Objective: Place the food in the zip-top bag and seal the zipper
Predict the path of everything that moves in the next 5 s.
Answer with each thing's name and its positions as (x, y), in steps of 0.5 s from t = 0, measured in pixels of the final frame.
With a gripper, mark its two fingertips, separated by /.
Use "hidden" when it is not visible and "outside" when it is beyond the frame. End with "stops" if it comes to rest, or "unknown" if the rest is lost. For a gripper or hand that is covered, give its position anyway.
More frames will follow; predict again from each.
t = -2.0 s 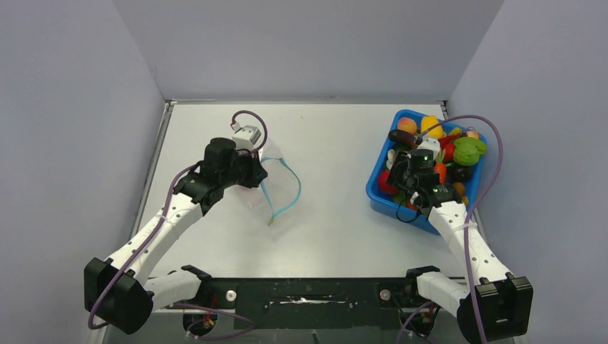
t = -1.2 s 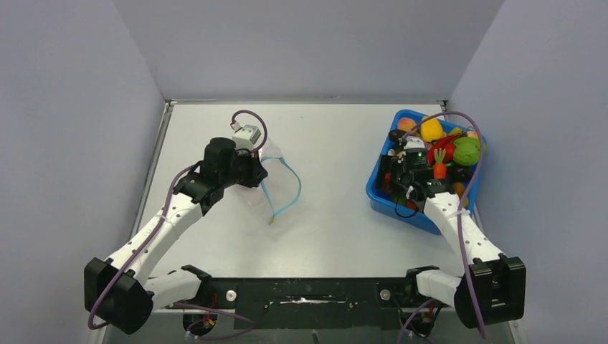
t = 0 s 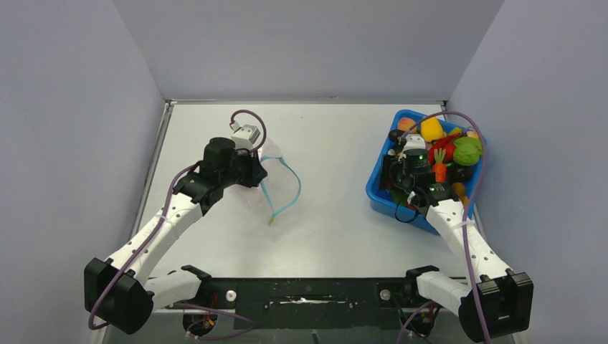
red apple: (391, 179) (366, 173) (311, 168) (298, 172) (273, 187) (262, 191) (256, 192) stops
pinkish round onion: hidden hidden (257, 182) (257, 188) (252, 187) (245, 187) (239, 187) stops
robot's left gripper: (266, 172)/(266, 172) (270, 170)/(270, 170) (277, 168)/(277, 168) (280, 170)/(280, 170) (280, 169)/(280, 169) (271, 167)/(271, 167) (267, 174)/(267, 174) stops
robot's right gripper: (384, 179)/(404, 180) (359, 171)/(379, 170) (306, 172)/(322, 168) (290, 176)/(309, 172) (293, 178)/(315, 170) (324, 177)/(351, 170) (376, 170)/(404, 169) (415, 179)/(436, 180) (415, 184)/(433, 184) (414, 184)/(426, 184) (416, 184)/(421, 184)

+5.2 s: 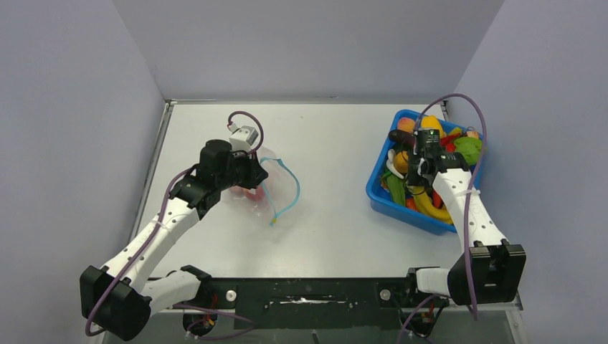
clear zip-top bag with blue zipper: (265, 186) (266, 186) (268, 186) (275, 188) (282, 190) (286, 193) (299, 192) (301, 190) (298, 191) (300, 194) (304, 192)
red apple: (255, 192) (256, 192) (258, 193) (267, 195) (278, 198) (286, 202) (296, 205) stops
pinkish round onion: (239, 186) (241, 187) (244, 188) (253, 191) (264, 195) (273, 198) (291, 195) (295, 199) (292, 204) (289, 208) (294, 206)
yellow banana bunch: (432, 204) (431, 201) (429, 195) (397, 192) (351, 196) (310, 204) (302, 198) (304, 189) (304, 189) (300, 193) (302, 188)
robot's left gripper: (267, 173)/(267, 173) (266, 173)/(266, 173) (269, 174)/(269, 174) (274, 171)/(274, 171) (280, 171)/(280, 171) (286, 181)/(286, 181) (285, 184)/(285, 184) (286, 187)/(286, 187) (290, 189)/(290, 189) stops
robot's right gripper: (416, 183)/(421, 183) (418, 174)/(422, 175) (418, 168)/(422, 168) (385, 155)/(389, 154) (348, 172)/(350, 169) (318, 201)/(318, 197) (310, 196)/(310, 192) (310, 193)/(310, 189) (303, 202)/(303, 197) (299, 216)/(298, 212) (297, 211)/(297, 207)

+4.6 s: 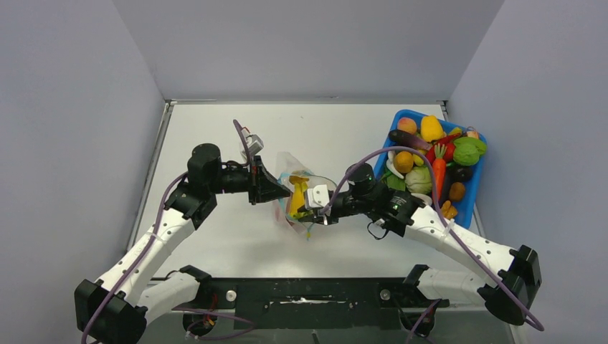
clear zip-top bag with blue zipper: (301, 195) (304, 192) (303, 196) (304, 203) (304, 210) (282, 189) (278, 188) (281, 193) stops
red apple: (296, 211) (299, 208) (298, 214) (298, 225) (302, 233) (274, 209) (272, 209) (275, 213) stops
pinkish round onion: (289, 209) (295, 204) (293, 212) (294, 222) (299, 231) (267, 209) (262, 209) stops
yellow banana bunch: (299, 195) (303, 185) (303, 186) (303, 192) (309, 200) (283, 186) (276, 186) (283, 188) stops
robot's left gripper: (290, 192)/(290, 192) (291, 193)/(291, 193) (291, 194)/(291, 194) (284, 183)/(284, 183) (284, 177)/(284, 177) (269, 165)/(269, 165) (257, 161)/(257, 161) (268, 173)/(268, 173) (271, 178)/(271, 178) stops
robot's right gripper: (298, 218)/(297, 213) (298, 208)/(297, 203) (300, 206)/(300, 197) (300, 207)/(303, 186) (296, 192)/(310, 172) (319, 158)/(340, 154) (356, 145)/(380, 147) (387, 158)/(404, 161) (397, 154)/(415, 156) (398, 157)/(417, 158) (399, 159)/(413, 159)

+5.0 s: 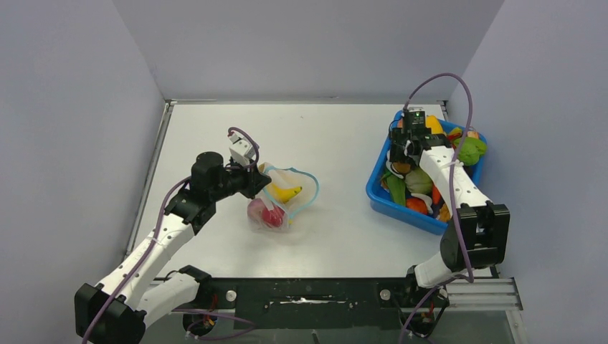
round orange fruit: (402, 164) (402, 163) (394, 159) (365, 159) (325, 174) (294, 186) (287, 188) (282, 184) (270, 185) stops
robot's right gripper: (399, 159)/(413, 159) (401, 158)/(414, 159) (394, 156)/(408, 156) (363, 158)/(376, 156) (314, 175)/(324, 170) (296, 189)/(305, 181) (288, 193)/(296, 183) (283, 191)/(293, 178) (287, 191)/(300, 175) (302, 180)/(320, 167) (343, 164)/(365, 163)

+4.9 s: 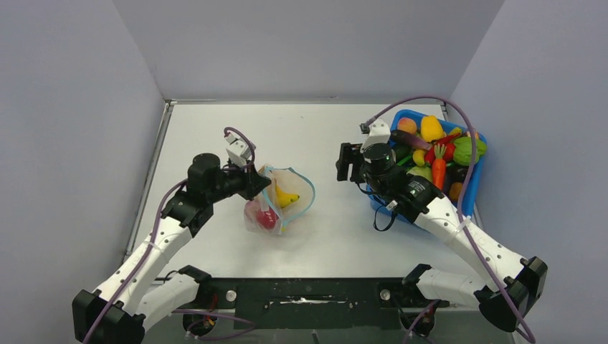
yellow bell pepper: (431, 127) (431, 127) (431, 127) (431, 127) (431, 127) (431, 127) (431, 127) (430, 130) (427, 135) stops
robot's right gripper: (339, 164)/(361, 162) (382, 161)/(401, 169) (408, 165)/(422, 172) (419, 158)/(432, 164) (417, 156)/(428, 161) (416, 158)/(425, 161) (415, 162)/(423, 165) (414, 164)/(421, 166) (411, 169)/(419, 171) (421, 177)/(428, 180) (415, 165)/(423, 167)

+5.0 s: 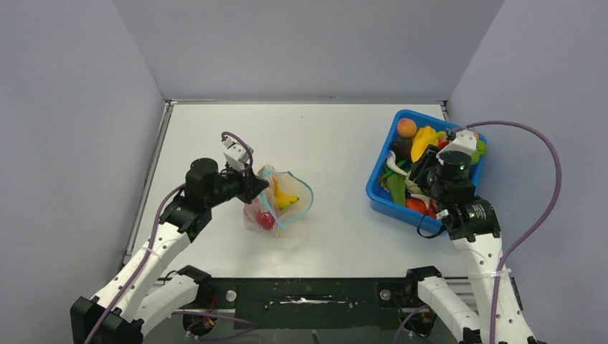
single yellow banana: (419, 149) (378, 151) (342, 161) (308, 177) (281, 188) (281, 188) (280, 195) (279, 197) (277, 201) (283, 206) (285, 207)
robot's right gripper: (416, 165)/(424, 168) (386, 168)/(393, 168) (351, 182)/(356, 179) (306, 214)/(310, 209) (298, 200)/(303, 195) (293, 199)/(298, 195) (290, 206)/(295, 201) (286, 201)/(290, 196) (284, 209)/(291, 201) (292, 198)/(307, 185) (342, 162)/(363, 157)

